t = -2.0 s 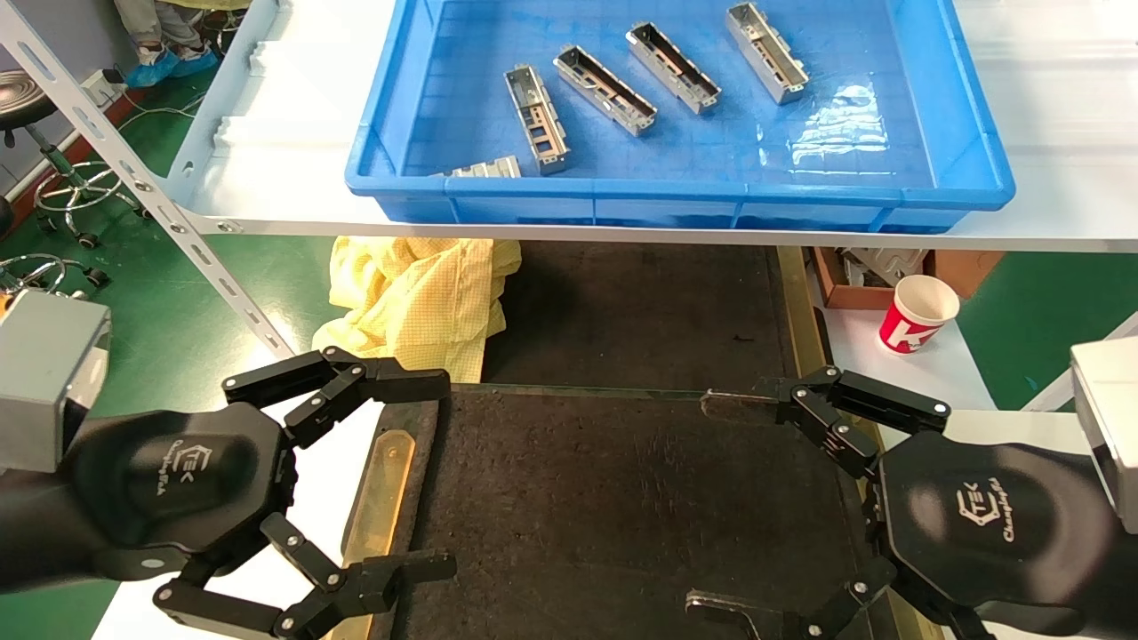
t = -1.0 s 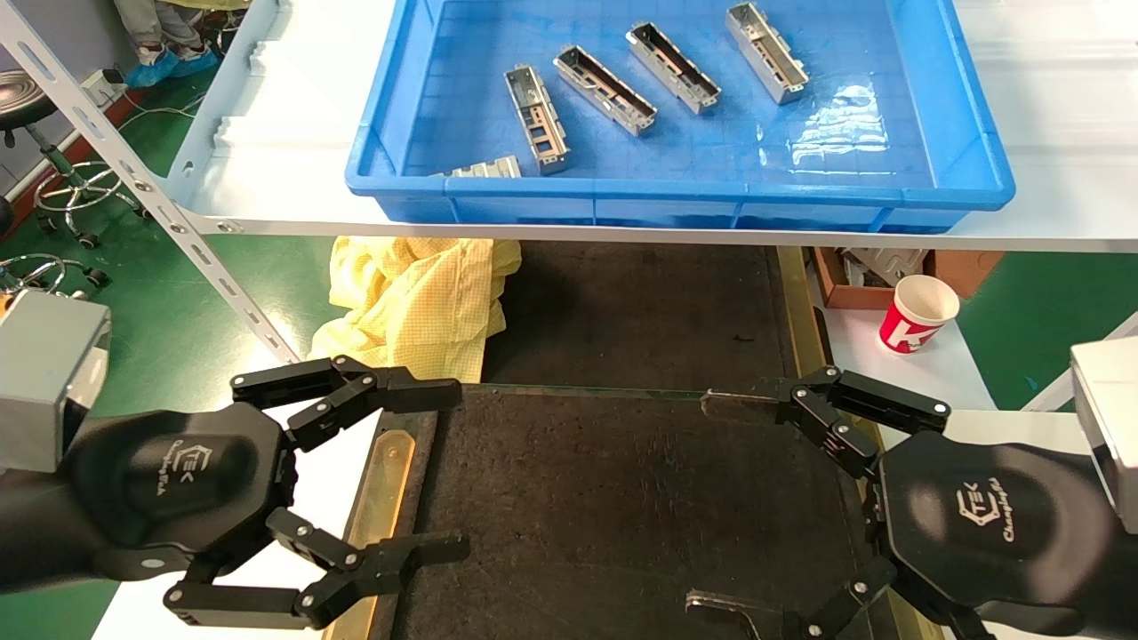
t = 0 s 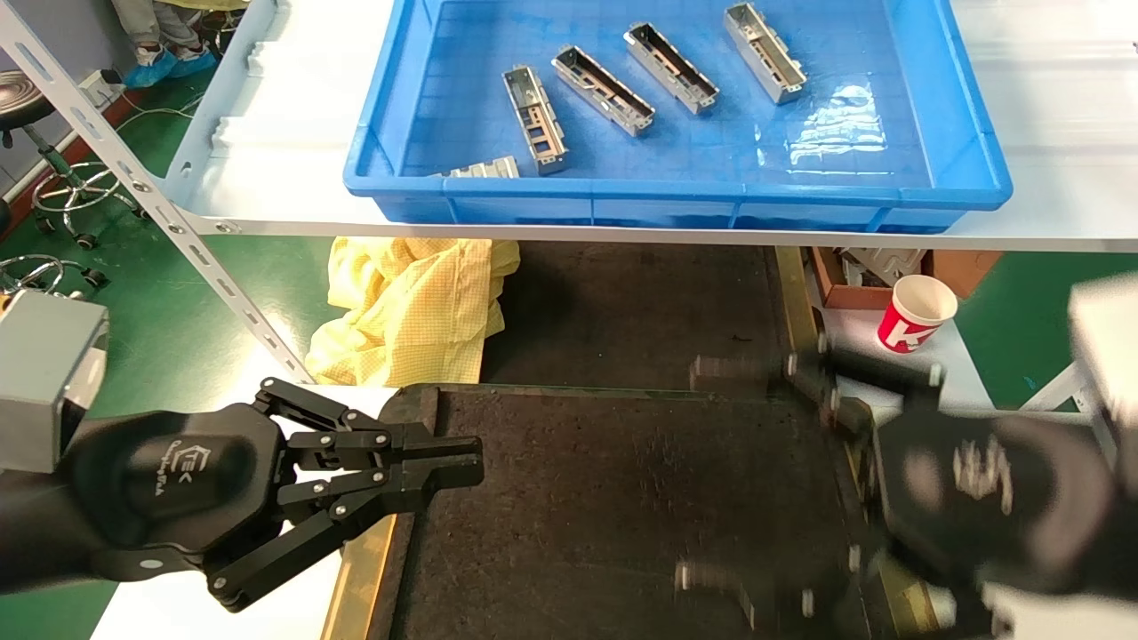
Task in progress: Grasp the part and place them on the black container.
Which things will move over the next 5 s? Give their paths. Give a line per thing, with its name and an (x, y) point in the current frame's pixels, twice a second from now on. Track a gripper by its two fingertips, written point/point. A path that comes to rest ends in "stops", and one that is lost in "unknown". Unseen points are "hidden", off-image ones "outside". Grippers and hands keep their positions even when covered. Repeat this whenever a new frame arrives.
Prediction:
rectangular metal part: (766, 52) (766, 52) (766, 52) (766, 52) (766, 52) hidden hidden hidden hidden hidden (678, 223)
robot's left gripper: (434, 461)/(434, 437) (435, 453)/(434, 445) (435, 453)/(434, 445) (435, 453)/(434, 445) (435, 453)/(434, 445) (434, 462)/(434, 437) (426, 491)/(426, 412) (410, 520)/(412, 391) (403, 529)/(407, 385) stops
robot's right gripper: (718, 477)/(730, 335) (720, 180)/(753, 106) (736, 79)/(785, 38) (746, 73)/(804, 42) (748, 80)/(807, 55) (747, 77)/(795, 58) (754, 75)/(780, 65) (775, 15)/(790, 8) (788, 19)/(801, 8) (768, 112)/(777, 97) (713, 241)/(719, 222)

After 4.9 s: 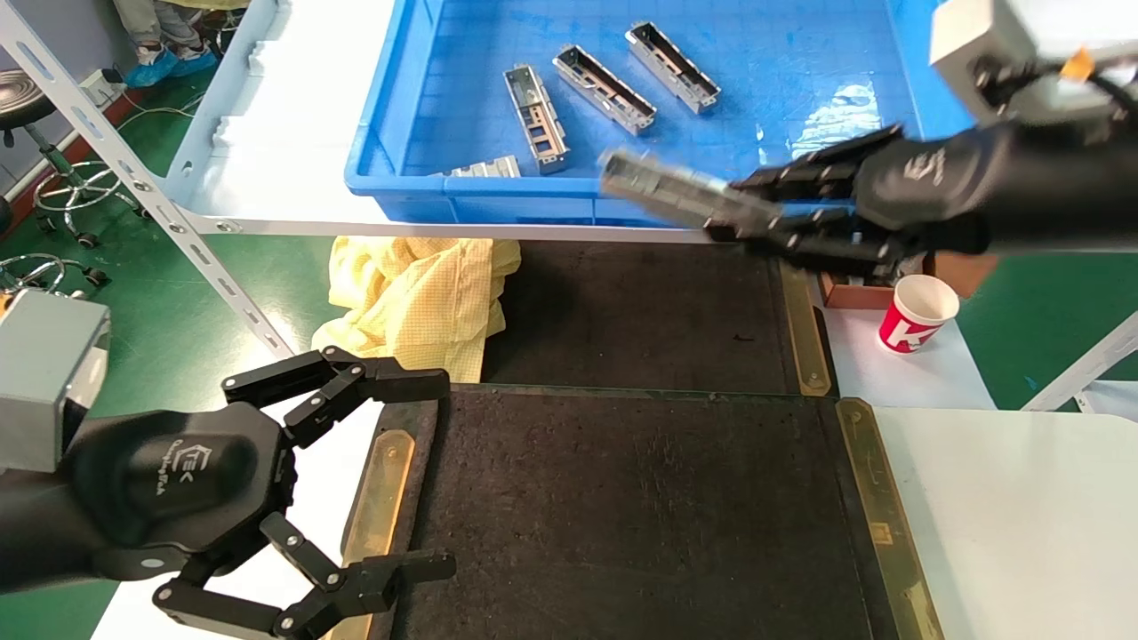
rectangular metal part: (690, 194) (629, 337) (583, 409) (541, 445) (505, 453) (482, 455) (486, 467) stops
robot's right gripper: (727, 211)/(733, 192) (662, 355)/(665, 334) (613, 436)/(615, 416) (559, 462)/(562, 443) (518, 464)/(522, 446) (499, 473)/(504, 455) (500, 485)/(506, 467) (500, 495)/(506, 478) (498, 493)/(504, 474) (502, 484)/(509, 446) (506, 491)/(518, 423)

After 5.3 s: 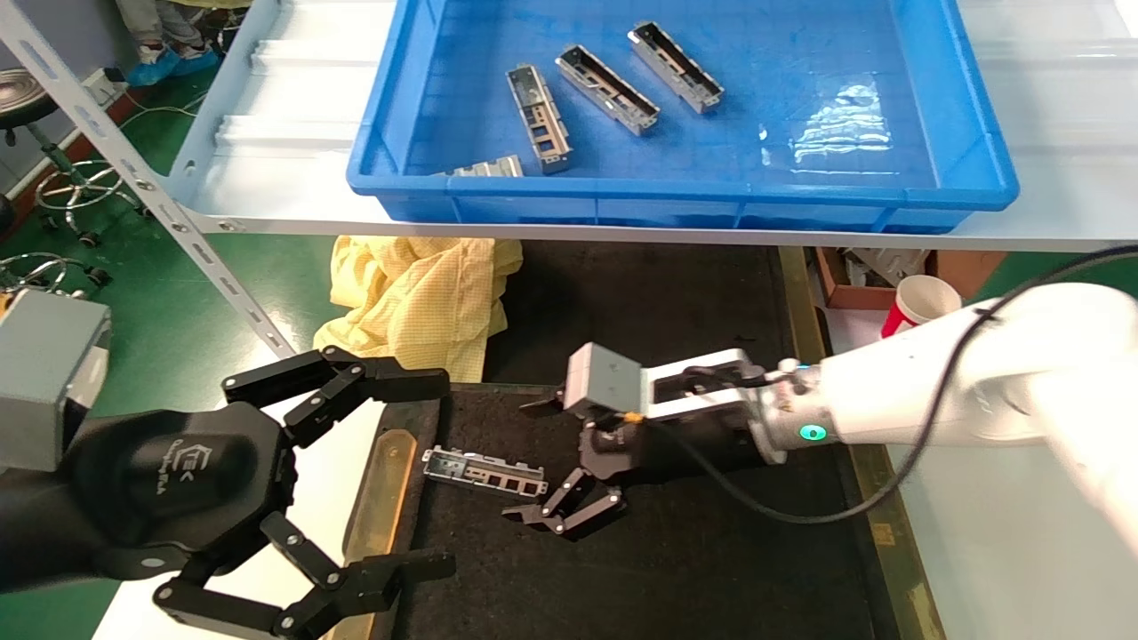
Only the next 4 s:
robot's right gripper: (504, 496)/(519, 419) (507, 492)/(529, 407) (553, 482)/(578, 387) (635, 501)/(653, 384) (716, 572)/(724, 418) (726, 584)/(731, 424) (721, 577)/(727, 420) stops

